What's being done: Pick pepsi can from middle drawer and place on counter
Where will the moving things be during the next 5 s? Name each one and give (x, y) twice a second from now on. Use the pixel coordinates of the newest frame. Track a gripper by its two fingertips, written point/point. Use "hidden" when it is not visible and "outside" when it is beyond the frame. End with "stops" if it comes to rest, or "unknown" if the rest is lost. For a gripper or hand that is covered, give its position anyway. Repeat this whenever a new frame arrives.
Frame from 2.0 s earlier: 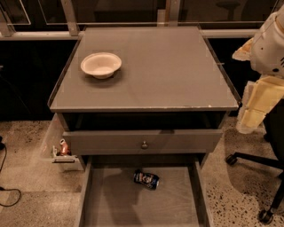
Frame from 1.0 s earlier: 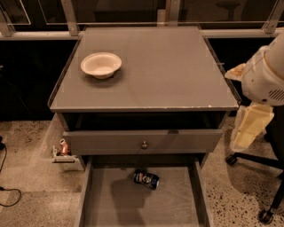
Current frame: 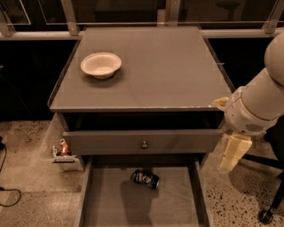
robot gripper: (211, 104)/(222, 171) (205, 115)/(217, 180) (197, 139)/(204, 199) (190, 156)/(193, 211) (185, 157)/(186, 209) (180, 157)/(179, 206) (170, 157)/(166, 202) (168, 160)/(164, 204) (165, 162)/(159, 204) (161, 163)/(152, 203) (158, 163)/(147, 202)

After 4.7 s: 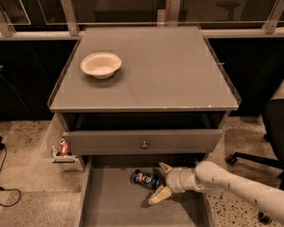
blue pepsi can: (146, 179) (146, 179) (146, 179) (146, 179) (147, 179) (149, 179) (153, 179) (160, 177) (169, 168) (177, 157) (179, 153)
robot gripper: (159, 163)/(150, 203) (157, 163)/(146, 202) (154, 164)/(143, 198) (150, 167)/(142, 191) (148, 170)/(142, 186) (149, 171)/(144, 186) (154, 170)/(150, 186) (161, 169)/(157, 185) (171, 160)/(166, 176) (179, 148)/(175, 165) (180, 145)/(177, 162)

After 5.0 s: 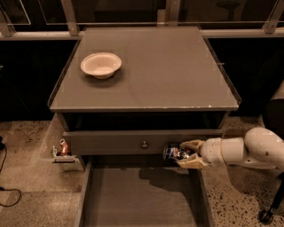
blue pepsi can: (179, 153) (185, 154) (190, 137) (194, 112) (197, 83) (195, 81) (188, 69) (177, 56) (172, 59) (169, 67) (166, 74)
robot gripper: (180, 145)/(177, 162) (185, 144)/(183, 164) (189, 125)/(187, 148) (192, 98)/(191, 123) (194, 68)/(195, 96) (193, 67)/(194, 94) (187, 56)/(186, 82) (178, 44)/(175, 67) (173, 47)/(169, 68) (170, 55)/(166, 74) (167, 63)/(164, 81)

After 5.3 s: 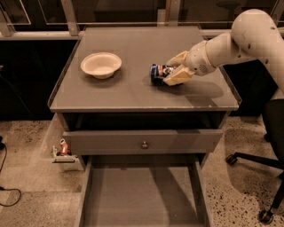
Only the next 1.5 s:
robot gripper: (167, 63)/(164, 81) (166, 64)/(163, 82) (170, 57)/(166, 89) (174, 50)/(168, 95)

